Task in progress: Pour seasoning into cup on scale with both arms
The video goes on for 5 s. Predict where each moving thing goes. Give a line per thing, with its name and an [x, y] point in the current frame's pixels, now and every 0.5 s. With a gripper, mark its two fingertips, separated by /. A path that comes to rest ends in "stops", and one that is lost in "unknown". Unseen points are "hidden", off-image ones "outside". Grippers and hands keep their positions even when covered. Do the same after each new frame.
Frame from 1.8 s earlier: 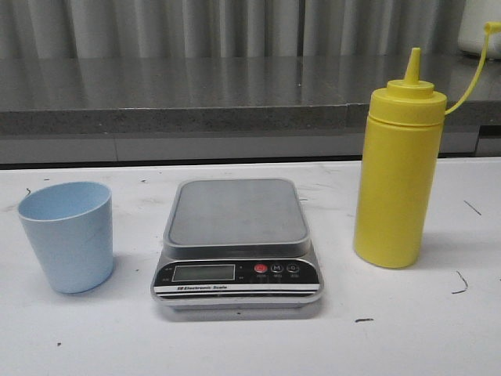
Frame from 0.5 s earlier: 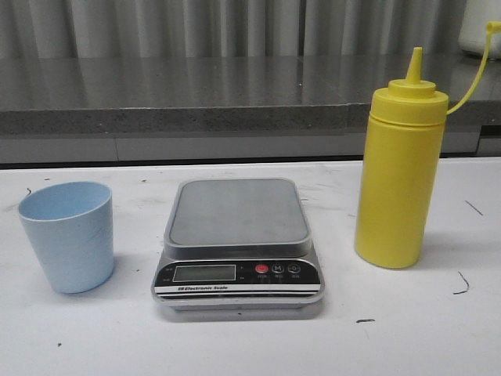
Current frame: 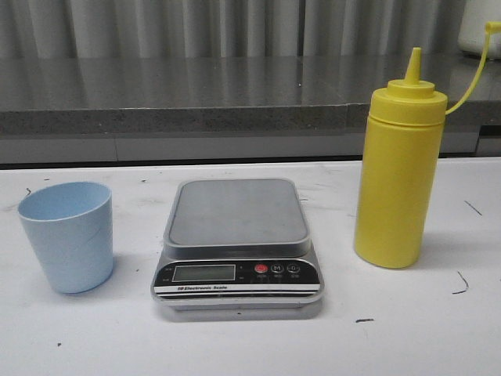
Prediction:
light blue cup: [68, 236] [68, 236] [68, 236] [68, 236] [68, 236] [68, 235] [67, 234] [77, 189] [163, 127] [231, 150] [232, 168]
robot's left gripper: outside outside outside outside outside/[1, 128] outside/[47, 193] [27, 210]/[47, 212] [36, 181]/[38, 181] [120, 91]/[121, 91] [194, 128]/[196, 128] [193, 146]/[195, 146]

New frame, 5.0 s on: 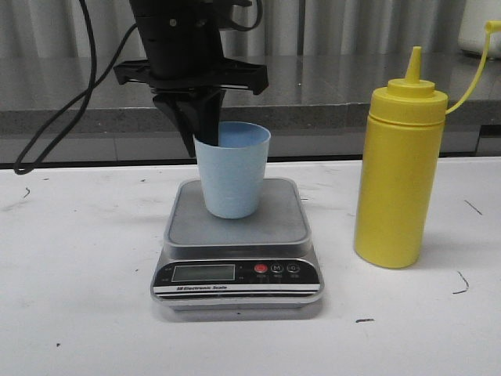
robot's left gripper: [193, 146]/[195, 146] [179, 123]/[207, 125] outside outside stops
robot's right gripper: outside outside outside outside outside outside outside outside outside [445, 201]/outside [390, 204]/[452, 195]

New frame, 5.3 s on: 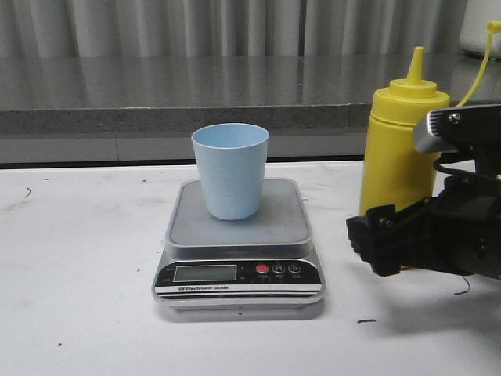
yellow squeeze bottle: [399, 168] [405, 166] [401, 166] [395, 111] [376, 82] [366, 80] [351, 61] [363, 58] [407, 73] [452, 88] [485, 104]
robot's right gripper: [367, 221]/[425, 213] [366, 175]/[424, 172] [360, 175]/[403, 169] [359, 141]/[398, 121] [366, 83]/[384, 50] [369, 117]/[362, 77] [363, 83]/[342, 43] [367, 80]/[346, 41] [351, 78]/[362, 34] [420, 80]/[461, 62] [447, 117]/[489, 107]

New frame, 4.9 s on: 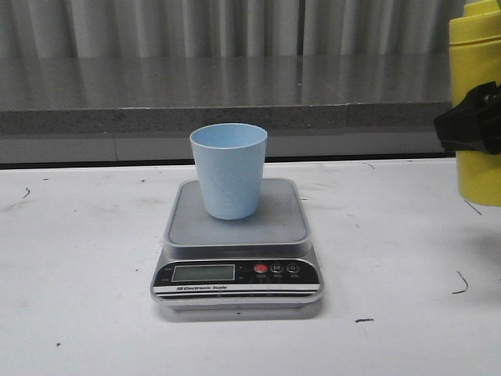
yellow squeeze bottle: [488, 100] [466, 122] [447, 141] [446, 145] stops
robot's right gripper: [451, 119]/[494, 108] [423, 129]/[463, 123] [409, 155]/[447, 150] [405, 166]/[452, 160] [456, 193]/outside outside outside stops

